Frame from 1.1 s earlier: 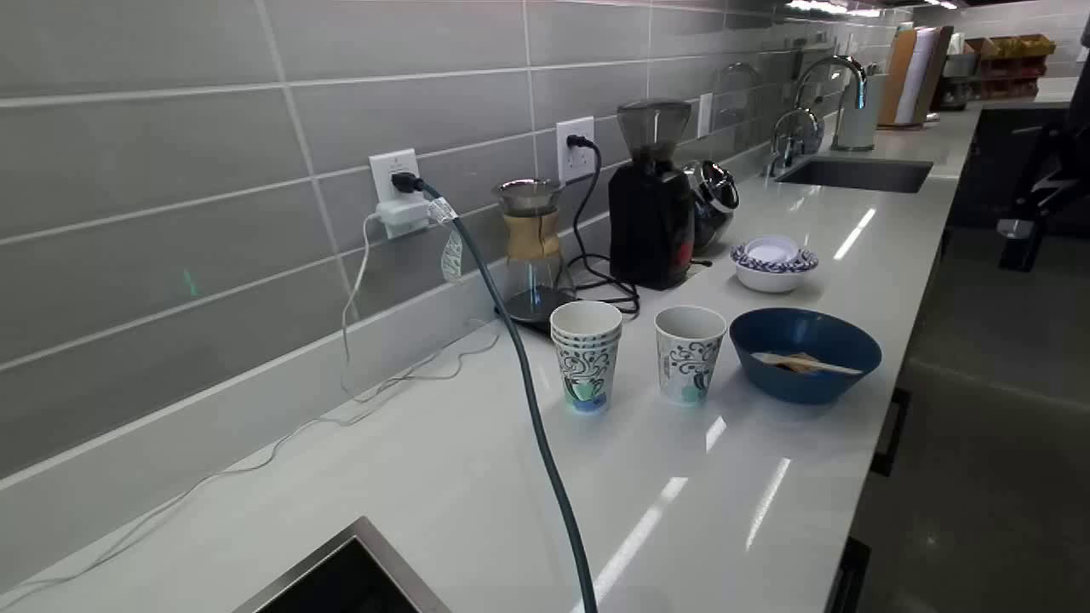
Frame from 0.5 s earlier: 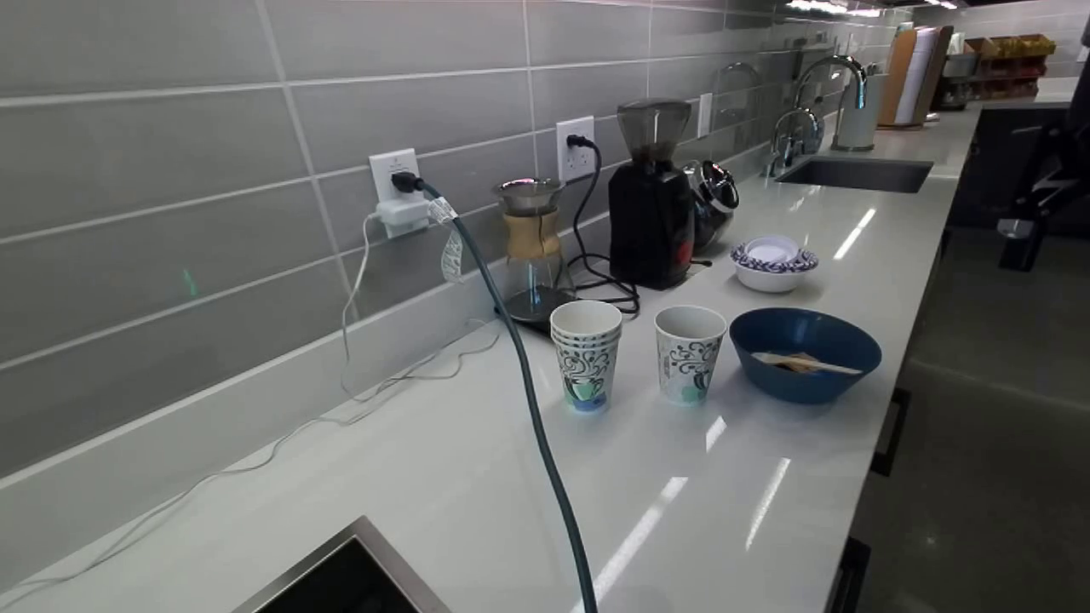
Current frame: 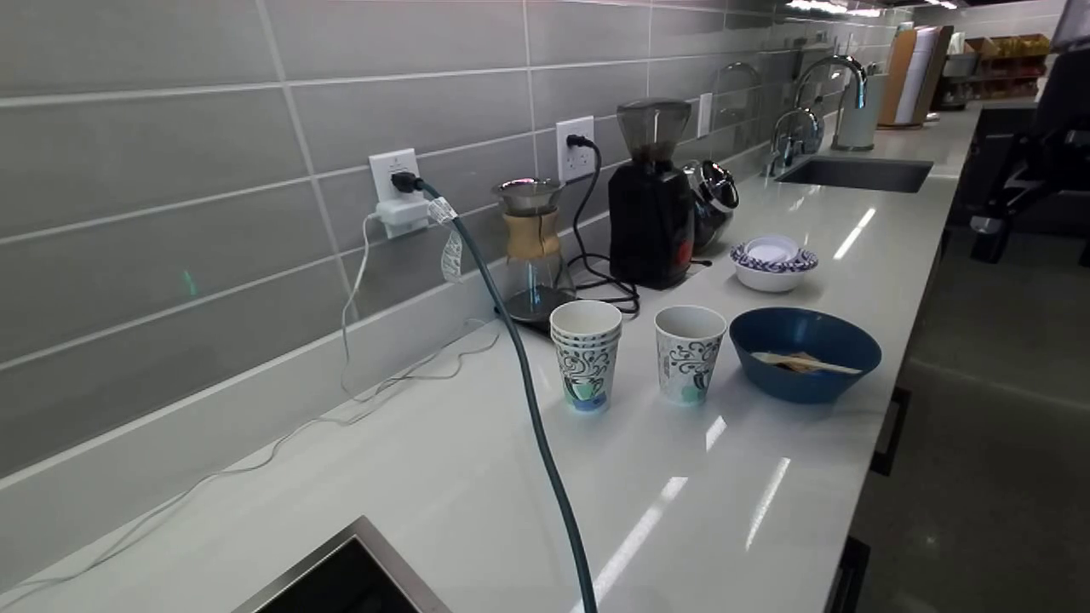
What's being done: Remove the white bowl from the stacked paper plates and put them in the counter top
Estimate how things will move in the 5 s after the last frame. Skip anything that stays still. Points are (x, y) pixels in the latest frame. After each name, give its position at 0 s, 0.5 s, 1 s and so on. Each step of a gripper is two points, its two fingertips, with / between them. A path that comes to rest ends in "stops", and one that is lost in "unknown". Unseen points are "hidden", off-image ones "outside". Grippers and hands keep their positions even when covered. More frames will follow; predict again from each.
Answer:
gripper: outside/(991, 262) (966, 242)/(894, 242) (894, 209)/(836, 212) (872, 207)/(818, 211) (873, 207)/(819, 210) (870, 223)/(818, 227) (848, 233)/(800, 237) (818, 244)/(783, 246) (798, 251)/(778, 252) (789, 248)/(785, 248) (790, 239)/(787, 239)

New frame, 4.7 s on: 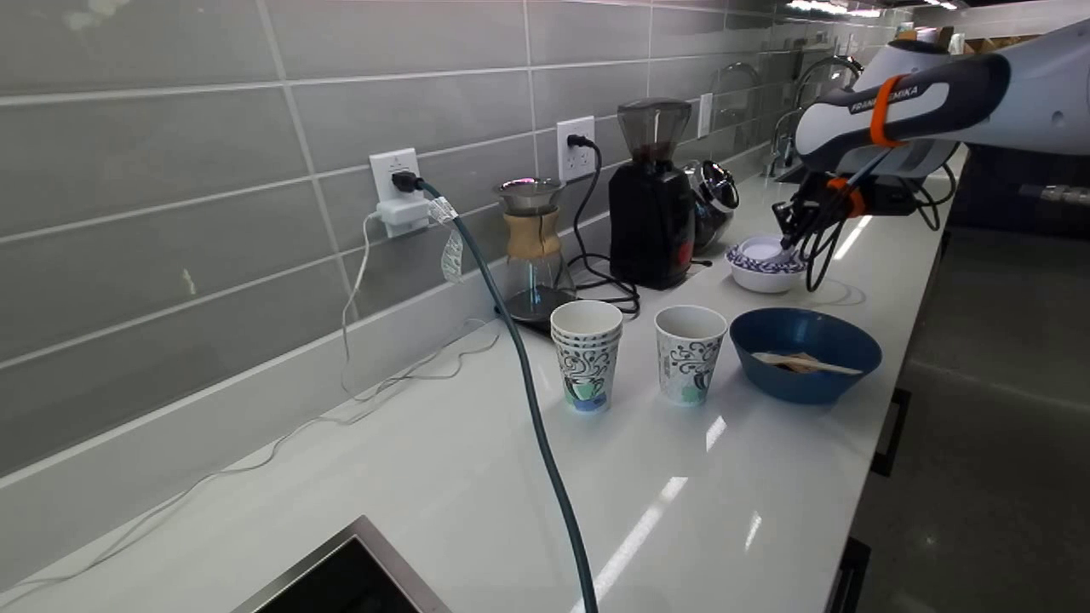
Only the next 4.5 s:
small white bowl: (765, 252) (757, 239) (744, 245) (728, 261) (718, 282) (718, 299) stops
gripper: (789, 246)/(786, 246) (788, 233)/(785, 233) (761, 225)/(759, 225) (746, 253)/(743, 252) (743, 282)/(741, 282) (742, 293)/(736, 292) (747, 270)/(720, 265) (775, 195)/(726, 192) (798, 175)/(745, 180) (863, 157)/(801, 166)

